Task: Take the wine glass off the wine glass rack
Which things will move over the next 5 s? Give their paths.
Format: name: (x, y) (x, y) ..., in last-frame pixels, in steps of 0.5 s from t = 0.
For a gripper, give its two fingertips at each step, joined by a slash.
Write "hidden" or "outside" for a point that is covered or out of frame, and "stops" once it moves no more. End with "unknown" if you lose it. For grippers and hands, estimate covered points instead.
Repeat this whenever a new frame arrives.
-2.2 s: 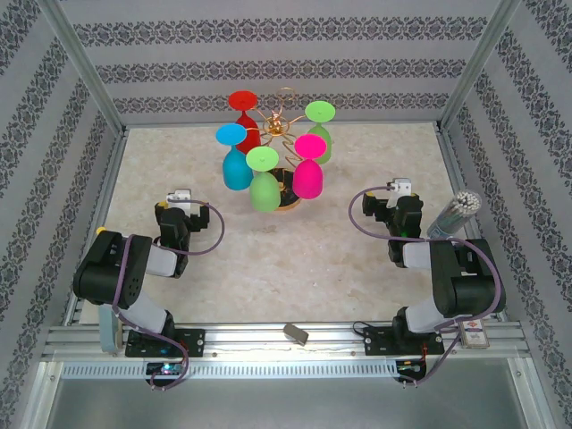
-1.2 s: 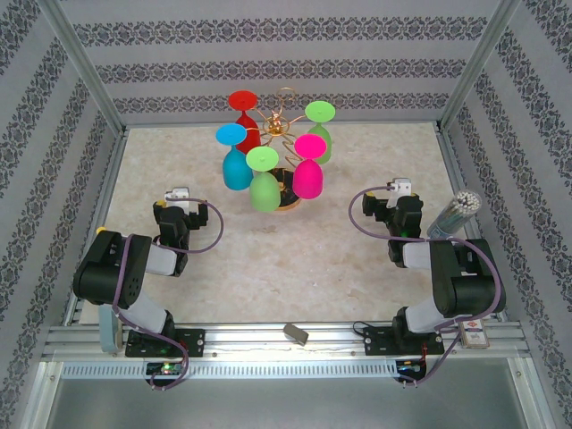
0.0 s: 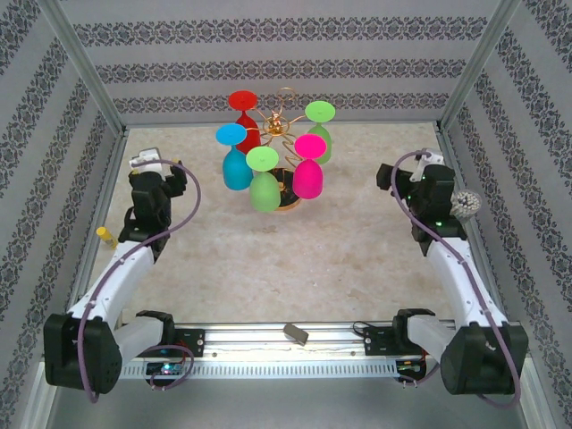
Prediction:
pink wine glass: (308, 170) (308, 170) (308, 170) (308, 170) (308, 170) (308, 170) (310, 167) (311, 160) (309, 155) (305, 150) (303, 151)
robot's left gripper: (145, 168)/(173, 163) (159, 183)/(181, 176) (168, 188)/(191, 183) (170, 188)/(192, 183) (169, 187)/(192, 183) (167, 187)/(190, 183) (166, 187)/(190, 183) (164, 187)/(187, 183) (168, 176)/(191, 175) (185, 181)/(209, 184) (186, 181)/(209, 184)
robot's right gripper: (386, 167)/(415, 174) (368, 157)/(381, 162) (332, 156)/(339, 159) (324, 147)/(332, 152) (320, 143)/(327, 148) (317, 144)/(323, 148) (318, 145)/(321, 147) (318, 143)/(318, 143) (315, 138)/(315, 139) (312, 133)/(312, 133) (307, 131)/(307, 132)

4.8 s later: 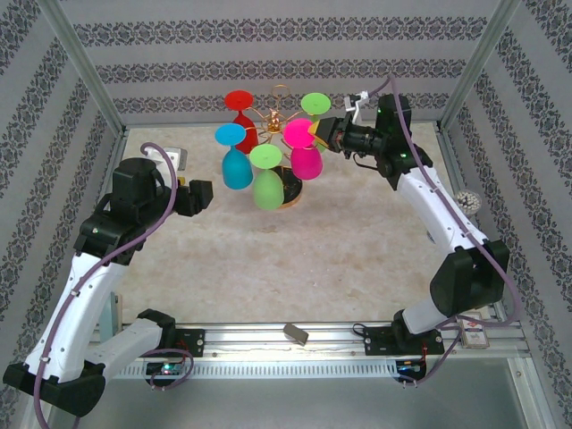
pink wine glass: (304, 150) (300, 153) (299, 156) (299, 157) (299, 158) (297, 157) (294, 157) (293, 161) (296, 170) (297, 187) (292, 211)
robot's left gripper: (186, 181)/(209, 185) (186, 181)/(210, 185) (183, 179)/(207, 183) (179, 176)/(203, 179) (177, 173)/(202, 176) (175, 172)/(200, 175) (175, 171)/(200, 175) (173, 172)/(198, 175) (173, 173)/(198, 176) (194, 191)/(216, 194) (222, 227)/(242, 232)
robot's right gripper: (309, 131)/(309, 131) (306, 133)/(307, 133) (306, 133)/(307, 134) (308, 132)/(308, 132) (310, 130)/(310, 130) (308, 127)/(308, 127) (304, 129)/(304, 129) (300, 130)/(300, 131) (305, 141)/(305, 141) (311, 158)/(311, 158) (313, 191)/(313, 191)

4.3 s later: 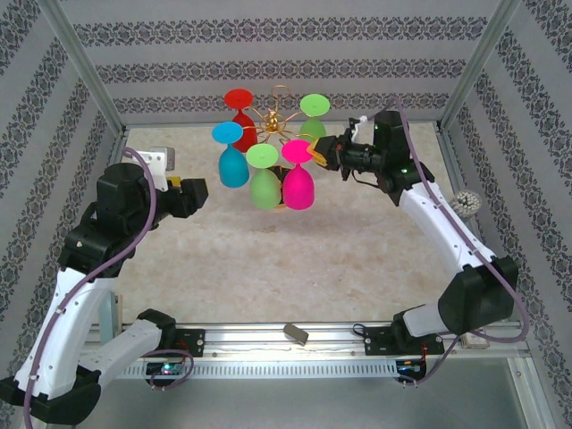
pink wine glass: (299, 177) (294, 202) (289, 226) (285, 247) (286, 252) (288, 244) (291, 238) (290, 234) (288, 233) (287, 232) (296, 231)
robot's left gripper: (181, 180)/(204, 182) (214, 214)/(234, 219) (219, 236)/(238, 239) (219, 248)/(239, 249) (226, 263)/(245, 260) (233, 277)/(251, 271) (249, 275)/(264, 266) (255, 271)/(267, 263) (258, 270)/(266, 263) (256, 270)/(264, 262) (263, 262)/(263, 261)
robot's right gripper: (308, 150)/(308, 150) (315, 176)/(315, 176) (299, 215)/(299, 215) (280, 243)/(280, 243) (276, 267)/(277, 266) (271, 272)/(271, 272) (270, 270)/(271, 269) (268, 270)/(268, 270) stops

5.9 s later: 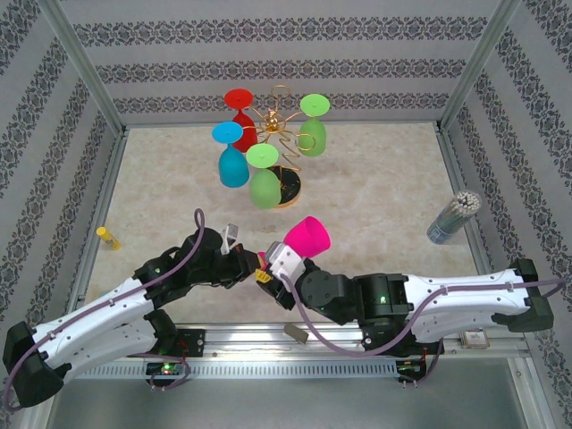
pink wine glass: (299, 241) (299, 250) (295, 243) (295, 242) (294, 242) (295, 240) (300, 235) (308, 226) (314, 220) stops
robot's left gripper: (263, 264)/(263, 264) (267, 262)/(267, 262) (269, 259)/(269, 258) (269, 258)/(269, 258) (269, 258)/(269, 257) (267, 256)/(269, 255) (256, 259)/(263, 255) (234, 260)/(245, 257) (230, 262)/(242, 261) stops
robot's right gripper: (258, 270)/(266, 260) (288, 232)/(299, 224) (295, 235)/(307, 228) (294, 236)/(301, 232) (293, 239)/(298, 236) (295, 238)/(295, 238) (298, 237)/(298, 236) (304, 222)/(304, 222) (306, 216)/(306, 215) (303, 216)/(304, 216) (298, 214)/(307, 210)

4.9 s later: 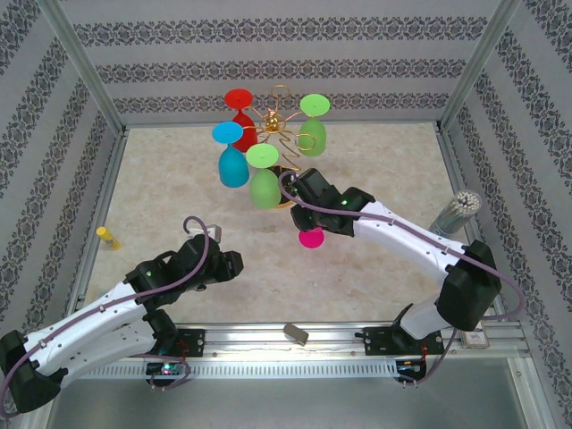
green wine glass: (264, 179) (264, 179) (264, 179) (264, 179) (264, 179) (264, 179) (264, 179) (264, 178) (264, 178) (264, 176) (269, 167)
robot's left gripper: (228, 262)/(240, 260) (228, 261)/(240, 259) (230, 244)/(242, 242) (231, 210)/(242, 208) (231, 192)/(240, 187) (214, 186)/(223, 180) (213, 193)/(221, 186) (213, 194)/(221, 187) (211, 194)/(219, 188) stops
robot's right gripper: (299, 215)/(307, 212) (304, 203)/(317, 199) (330, 198)/(343, 196) (328, 199)/(341, 198) (325, 198)/(339, 199) (295, 186)/(310, 190) (280, 162)/(288, 166) (273, 155)/(281, 160) (271, 156)/(277, 160) (271, 156)/(275, 158) (272, 154)/(272, 154)

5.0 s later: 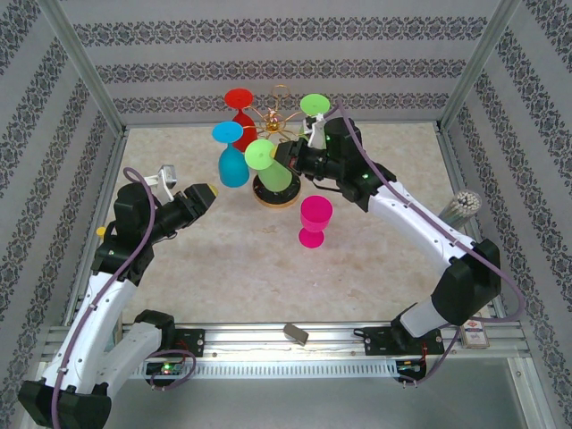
green wine glass: (269, 166) (264, 164) (258, 163) (260, 160) (263, 157) (264, 154) (261, 152) (259, 153) (258, 157) (257, 162) (258, 165)
robot's right gripper: (272, 153)/(273, 154) (271, 149)/(271, 149) (266, 146)/(266, 146) (271, 142)/(272, 142) (274, 139)/(274, 139) (275, 136)/(275, 137) (272, 132)/(272, 132) (266, 138)/(266, 139) (263, 143)/(264, 143) (262, 147)/(262, 147) (262, 151)/(262, 151)

